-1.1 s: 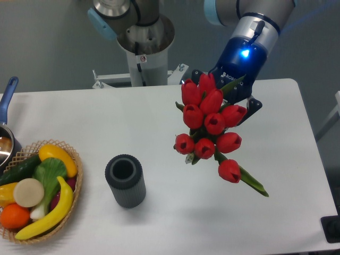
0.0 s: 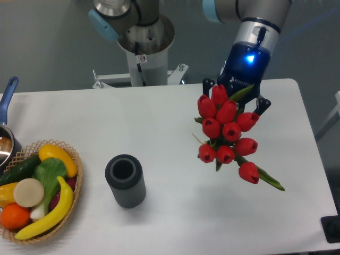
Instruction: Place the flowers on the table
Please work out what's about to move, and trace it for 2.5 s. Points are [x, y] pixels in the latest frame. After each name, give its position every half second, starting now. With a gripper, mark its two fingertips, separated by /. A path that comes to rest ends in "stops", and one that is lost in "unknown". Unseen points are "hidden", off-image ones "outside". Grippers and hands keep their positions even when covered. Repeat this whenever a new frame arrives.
red tulip bouquet: [228, 133] [231, 148] [220, 161] [206, 176] [198, 179] [188, 174]
gripper: [230, 140]/[211, 133] [240, 144]/[223, 141] [232, 151]/[217, 148] [217, 165]/[204, 161] [227, 167]/[199, 157] [259, 147]/[227, 141]

